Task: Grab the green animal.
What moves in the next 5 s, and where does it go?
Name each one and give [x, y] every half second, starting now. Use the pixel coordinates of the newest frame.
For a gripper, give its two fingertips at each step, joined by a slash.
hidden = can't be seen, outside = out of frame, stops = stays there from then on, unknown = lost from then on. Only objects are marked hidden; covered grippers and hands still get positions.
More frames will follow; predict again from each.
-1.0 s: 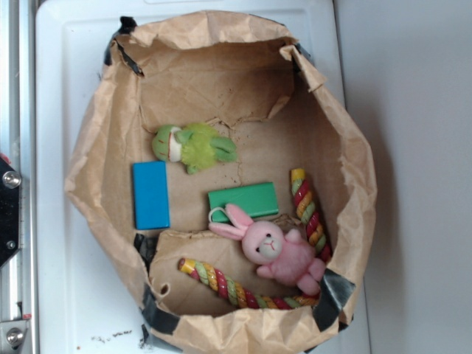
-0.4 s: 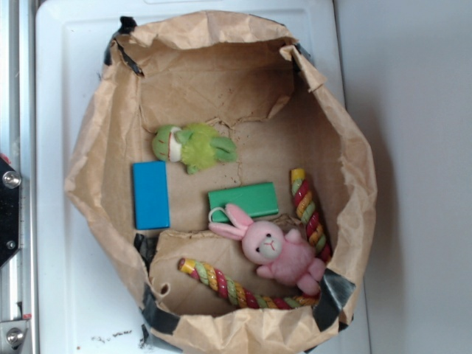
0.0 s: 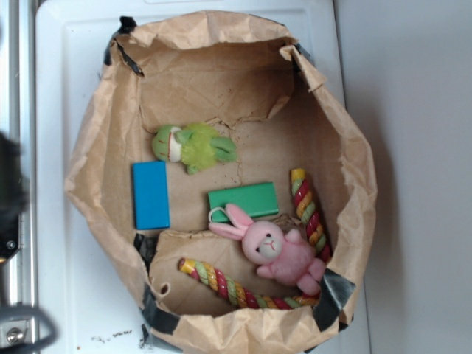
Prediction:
black robot gripper: outside outside [151, 230]/[156, 120] [158, 208]/[166, 106] [151, 198]/[162, 100] [153, 195]/[166, 96] [153, 195]/[166, 96] [196, 190]/[209, 101] [214, 184]/[227, 105] [202, 194]/[212, 115] [209, 192]/[219, 114]

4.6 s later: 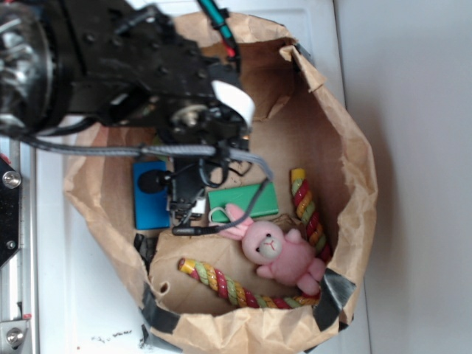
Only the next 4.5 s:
green plush animal: [193, 147] [193, 147] [193, 147] [192, 146] [187, 144] [178, 130] [167, 122] [145, 134] [127, 153] [150, 157]
green rectangular block: [243, 202] [247, 202] [254, 201] [265, 199] [269, 193] stops
black robot gripper: [199, 195]/[209, 117] [212, 191]/[221, 114] [225, 188]/[233, 113] [233, 181]/[238, 117] [223, 158]/[226, 133] [218, 142]/[221, 119] [211, 134]/[214, 112] [194, 144]/[196, 120] [181, 162]/[181, 136] [209, 167]/[209, 140]

